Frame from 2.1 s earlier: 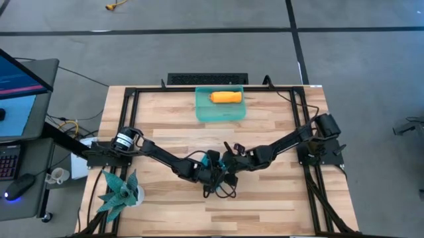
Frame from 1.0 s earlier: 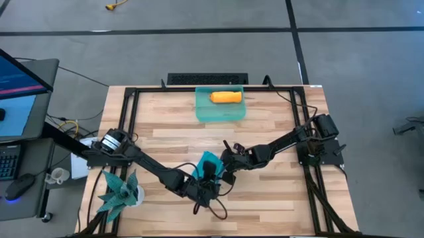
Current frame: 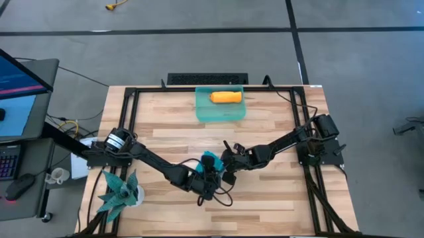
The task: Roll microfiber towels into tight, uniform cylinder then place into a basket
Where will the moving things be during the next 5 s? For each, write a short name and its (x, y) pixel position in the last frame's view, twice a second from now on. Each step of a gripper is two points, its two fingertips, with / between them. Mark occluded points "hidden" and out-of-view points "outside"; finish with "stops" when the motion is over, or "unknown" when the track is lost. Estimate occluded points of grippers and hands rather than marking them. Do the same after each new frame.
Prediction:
robot's left gripper: (221, 171)/(221, 177) (214, 171)/(214, 176) (211, 176)/(211, 181) (209, 174)/(210, 180) (206, 175)/(206, 181) (203, 172)/(201, 177) stops
robot's right gripper: (224, 165)/(224, 165) (224, 165)/(224, 165) (224, 165)/(224, 165) (223, 167)/(225, 163) (229, 164)/(231, 159) (228, 174)/(227, 169) (223, 178)/(221, 174) (219, 172)/(217, 167) stops

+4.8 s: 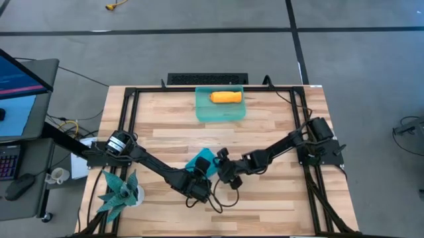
robot's left gripper: (203, 171)/(200, 175) (203, 170)/(201, 174) (201, 174)/(199, 179) (200, 172)/(199, 177) (201, 170)/(201, 175) (197, 167)/(197, 172) (196, 172)/(196, 172) (195, 184)/(195, 184) (192, 178)/(192, 179) (189, 172)/(190, 172) (189, 171)/(189, 172)
robot's right gripper: (218, 171)/(215, 165) (218, 168)/(216, 162) (218, 167)/(218, 165) (217, 168)/(217, 165) (217, 167)/(217, 165) (217, 169)/(217, 167) (218, 174)/(218, 172) (218, 191)/(218, 191) (215, 193)/(215, 193) (214, 188)/(214, 188) (214, 188)/(215, 185)

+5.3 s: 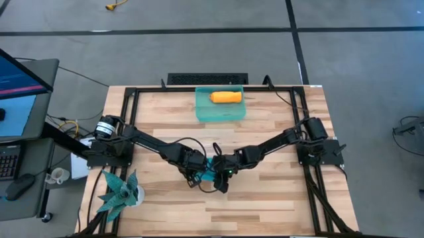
teal microfiber towel: (202, 169) (199, 166) (199, 166) (198, 163) (196, 161) stops
robot's right gripper: (215, 185)/(217, 181) (216, 177)/(216, 172) (207, 183)/(206, 178) (206, 175)/(206, 170) (202, 167)/(203, 163) (204, 162)/(205, 157) stops

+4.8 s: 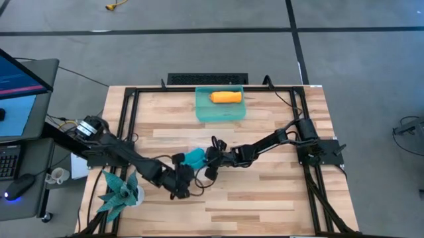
robot's left gripper: (194, 173)/(195, 178) (189, 168)/(190, 173) (184, 170)/(186, 174) stops
robot's right gripper: (205, 162)/(207, 157) (205, 162)/(207, 158) (205, 162)/(207, 158) (205, 165)/(207, 158) (208, 165)/(210, 158) (211, 161)/(212, 155) (214, 181)/(210, 175) (208, 175)/(203, 167) (205, 166)/(201, 159) (204, 164)/(201, 156) (210, 158)/(206, 151)

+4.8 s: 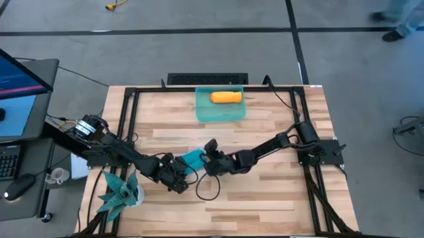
teal microfiber towel: (192, 161) (192, 161) (191, 161) (191, 161) (190, 162) (189, 161) (188, 162) (187, 164) (189, 167) (191, 170) (193, 173)
robot's right gripper: (207, 156)/(204, 149) (210, 165)/(206, 158) (204, 169)/(200, 162) (204, 167)/(202, 159) (204, 165)/(204, 164) (204, 167)/(204, 166) (203, 171)/(203, 170) (202, 170)/(202, 169) (202, 170)/(202, 169) (202, 170)/(202, 168) (205, 182)/(205, 181)

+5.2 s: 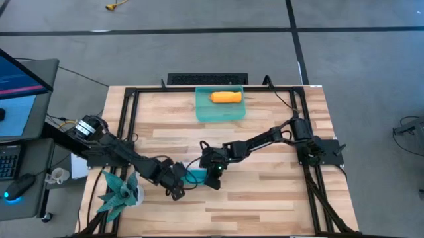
robot's left gripper: (178, 181)/(179, 182) (175, 188)/(175, 189) (176, 184)/(176, 185) (184, 192)/(184, 192) (190, 188)/(190, 188) (191, 183)/(191, 183) (186, 178)/(186, 178) stops
robot's right gripper: (207, 187)/(207, 186) (209, 186)/(209, 186) (209, 183)/(209, 182) (208, 182)/(209, 182) (208, 182)/(209, 182) (208, 182)/(208, 181) (208, 182)/(208, 181) (208, 182)/(209, 181) (208, 182)/(208, 180) (208, 183)/(208, 180) (209, 181)/(211, 177)

